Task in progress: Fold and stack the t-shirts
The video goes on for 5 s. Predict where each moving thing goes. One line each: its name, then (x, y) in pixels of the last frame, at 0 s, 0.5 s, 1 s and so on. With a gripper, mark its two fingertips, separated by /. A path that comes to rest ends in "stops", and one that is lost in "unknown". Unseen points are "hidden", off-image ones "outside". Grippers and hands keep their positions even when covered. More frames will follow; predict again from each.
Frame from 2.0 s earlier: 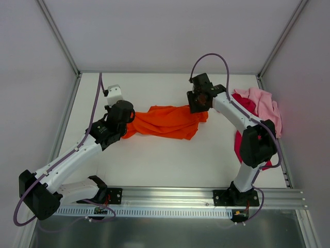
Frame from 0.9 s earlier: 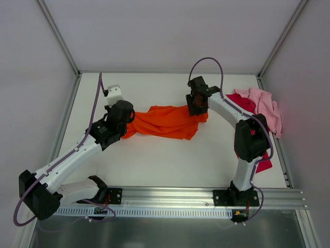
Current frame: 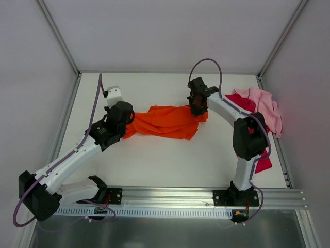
robot's left gripper: (121, 111)/(122, 111) (122, 111)/(123, 111) (122, 111)/(123, 111) (123, 112)/(123, 111) (123, 112)/(123, 111) (123, 112)/(124, 112) (123, 112)/(124, 112) (124, 112)/(125, 112) (125, 113)/(126, 113) (126, 113)/(127, 113) (128, 115)/(129, 115)
robot's right gripper: (195, 116)/(195, 116) (196, 102)/(196, 102) (200, 100)/(202, 100) (197, 104)/(201, 104) (199, 127)/(201, 127) (196, 122)/(198, 122) (196, 121)/(199, 121) (194, 116)/(198, 116) (196, 115)/(200, 115) (198, 114)/(199, 114) (195, 107)/(195, 107)

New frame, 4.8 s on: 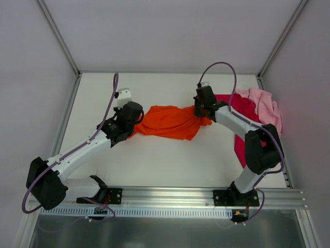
orange t-shirt: (168, 122) (172, 121) (175, 118) (173, 112) (171, 108) (171, 98) (168, 86) (162, 81) (154, 96) (164, 101) (162, 92)
robot's left gripper: (128, 114)/(128, 114) (129, 115)/(130, 115) (121, 109)/(121, 109) (106, 102)/(107, 101) (108, 82)/(109, 82) (112, 55)/(113, 55) (112, 47)/(113, 47) (99, 57)/(99, 57) (85, 69)/(86, 68) (112, 59)/(113, 58) (114, 55)/(114, 55)
robot's right gripper: (196, 112)/(196, 112) (201, 94)/(201, 94) (214, 93)/(214, 93) (227, 93)/(227, 93) (239, 77)/(239, 77) (226, 59)/(226, 59) (236, 48)/(236, 48) (240, 55)/(240, 55) (227, 65)/(227, 65) (223, 63)/(223, 63) (223, 64)/(223, 64)

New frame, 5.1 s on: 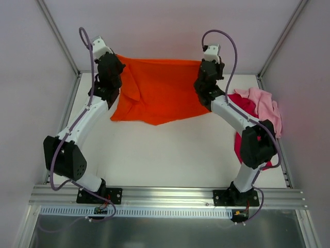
orange t-shirt: (161, 90) (161, 98) (164, 107) (164, 109) (160, 124) (164, 136) (219, 147) (221, 148) (209, 144) stops
robot's left gripper: (113, 56)/(113, 55) (90, 67)/(90, 67) (81, 77)/(82, 77) (79, 82)/(80, 82) (73, 105)/(74, 105) (64, 126)/(65, 126) (48, 127)/(49, 127) (117, 122)/(127, 125) (136, 125)/(145, 127) (166, 140)/(173, 144) (197, 149)/(204, 155)
robot's right gripper: (223, 64)/(223, 64) (235, 63)/(235, 63) (254, 71)/(254, 71) (257, 76)/(257, 76) (252, 92)/(252, 92) (250, 103)/(250, 103) (271, 104)/(271, 104) (238, 100)/(238, 100) (199, 87)/(199, 87) (205, 79)/(205, 79) (202, 80)/(202, 80)

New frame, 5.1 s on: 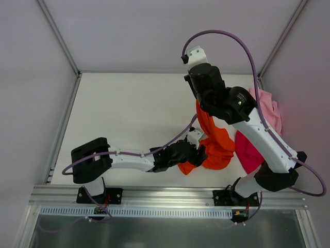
orange t-shirt: (207, 143) (207, 143) (207, 143) (207, 143) (204, 142) (184, 134) (174, 123) (168, 116) (186, 119) (169, 120) (161, 125)
robot's left gripper: (200, 149)/(208, 155) (208, 145)/(215, 150) (207, 148)/(213, 152) (210, 150)/(210, 151) (200, 142)/(200, 143) (168, 126)/(169, 126) (128, 104)/(129, 104) (96, 94)/(96, 94) (109, 91)/(110, 91) (87, 85)/(88, 85) (97, 107)/(98, 107)
robot's right gripper: (202, 80)/(202, 80) (202, 80)/(202, 80) (202, 80)/(202, 80) (202, 82)/(202, 82) (204, 83)/(204, 83) (212, 83)/(212, 83) (240, 80)/(240, 80) (261, 77)/(261, 77) (288, 84)/(288, 84) (256, 83)/(256, 83) (234, 94)/(234, 94)

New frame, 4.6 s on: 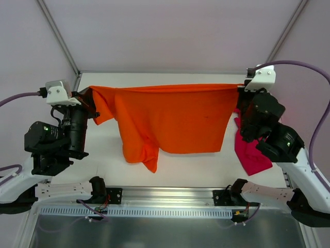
orange t-shirt: (166, 120) (160, 125) (155, 130) (153, 131) (157, 132) (159, 134) (162, 137) (159, 135) (157, 132) (162, 138) (162, 140)
robot's left gripper: (87, 87)/(88, 87) (102, 111)/(103, 111) (97, 115)/(98, 115) (95, 113)/(96, 113) (101, 115)/(101, 115) (110, 121)/(111, 120) (114, 131)/(115, 131) (103, 128)/(104, 128) (112, 109)/(113, 109) (126, 137)/(126, 137) (130, 142)/(130, 142)
robot's right gripper: (250, 85)/(250, 85) (232, 94)/(232, 94) (221, 97)/(221, 97) (215, 97)/(215, 97) (213, 98)/(213, 98) (216, 99)/(216, 99) (210, 100)/(210, 100) (209, 100)/(209, 100) (210, 101)/(210, 101) (207, 102)/(207, 102) (213, 110)/(213, 110)

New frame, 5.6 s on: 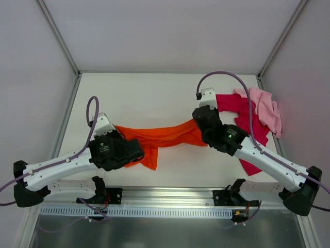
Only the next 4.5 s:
orange t-shirt: (159, 141) (160, 134) (158, 125) (160, 114) (163, 104) (165, 102) (166, 105) (165, 110) (167, 122) (177, 138)
robot's left gripper: (112, 128)/(113, 127) (120, 118)/(120, 118) (122, 88)/(122, 87) (117, 79)/(118, 79) (118, 63)/(119, 62) (121, 67)/(122, 67) (124, 72)/(125, 72) (137, 72)/(138, 72) (109, 107)/(110, 107) (125, 125)/(126, 125)
robot's right gripper: (209, 111)/(209, 111) (220, 111)/(220, 111) (210, 86)/(210, 86) (205, 71)/(205, 71) (216, 62)/(216, 62) (216, 63)/(216, 63) (217, 70)/(217, 70) (201, 60)/(201, 60) (232, 91)/(232, 91) (231, 117)/(231, 117)

